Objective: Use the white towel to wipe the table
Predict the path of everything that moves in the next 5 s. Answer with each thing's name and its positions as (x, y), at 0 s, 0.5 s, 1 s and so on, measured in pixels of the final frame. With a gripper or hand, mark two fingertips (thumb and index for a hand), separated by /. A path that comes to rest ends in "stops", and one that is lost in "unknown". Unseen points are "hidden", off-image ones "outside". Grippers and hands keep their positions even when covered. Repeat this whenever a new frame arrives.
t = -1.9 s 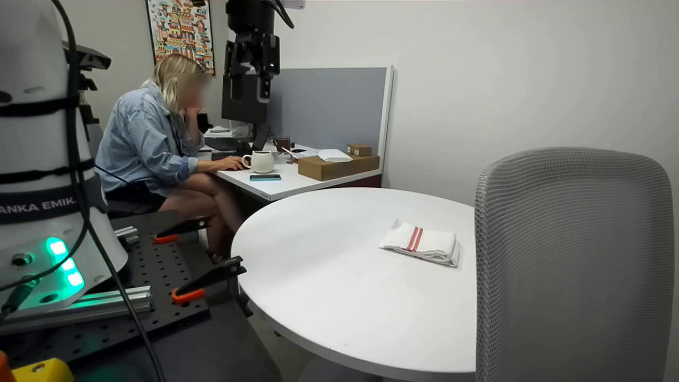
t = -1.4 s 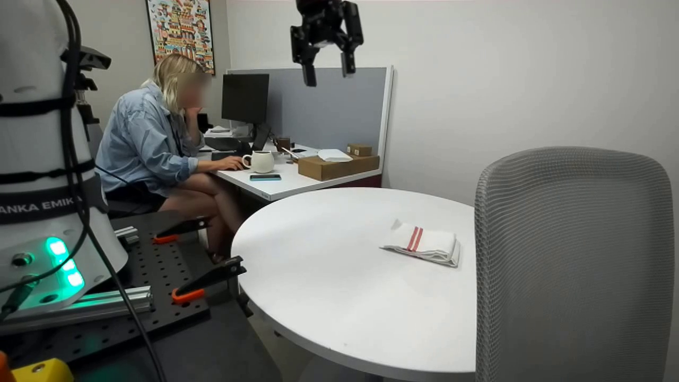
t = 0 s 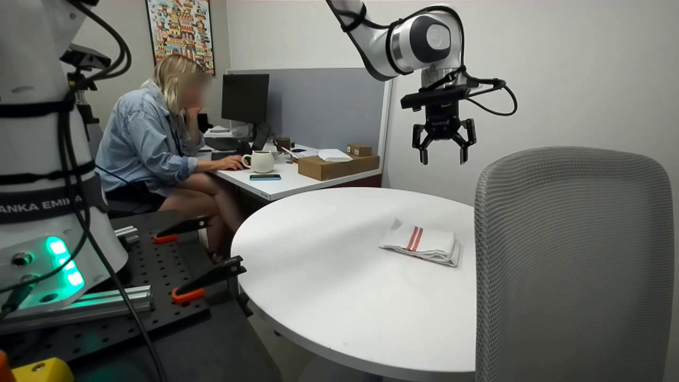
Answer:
white towel with red stripes: (421, 243) (421, 243) (421, 243) (421, 243) (421, 243) (421, 243) (421, 243) (421, 243) (421, 242) (417, 241) (406, 237)
gripper: (462, 164)/(427, 165) (456, 191)/(425, 188) (443, 211)/(415, 205) (438, 227)/(413, 219) (436, 237)/(413, 227) (432, 243)/(419, 237) (428, 247)/(427, 247) (428, 247)/(427, 247) (417, 242)/(417, 241) (418, 242)/(415, 241) (413, 240)/(412, 240)

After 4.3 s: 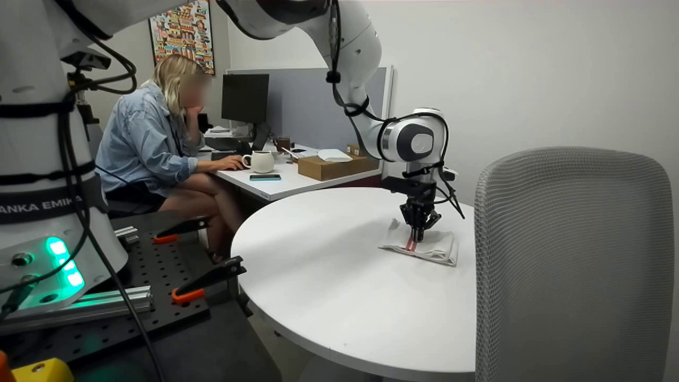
white towel with red stripes: (420, 242) (410, 238) (399, 235) (373, 233) (366, 246) (386, 268) (412, 283) (421, 271) stops
human hand on the left: (191, 104)/(198, 102) (190, 102)/(197, 99) (190, 101)/(195, 95) (184, 100)/(186, 95) (195, 101)/(198, 98) stops
gripper: (418, 242)/(416, 241) (416, 241)/(415, 241) (396, 235)/(395, 235) (369, 233)/(369, 233) (362, 244)/(361, 244) (382, 266)/(382, 266) (409, 278)/(409, 278) (418, 237)/(418, 237) (406, 216)/(405, 215) (421, 211)/(420, 211) (421, 211)/(421, 211)

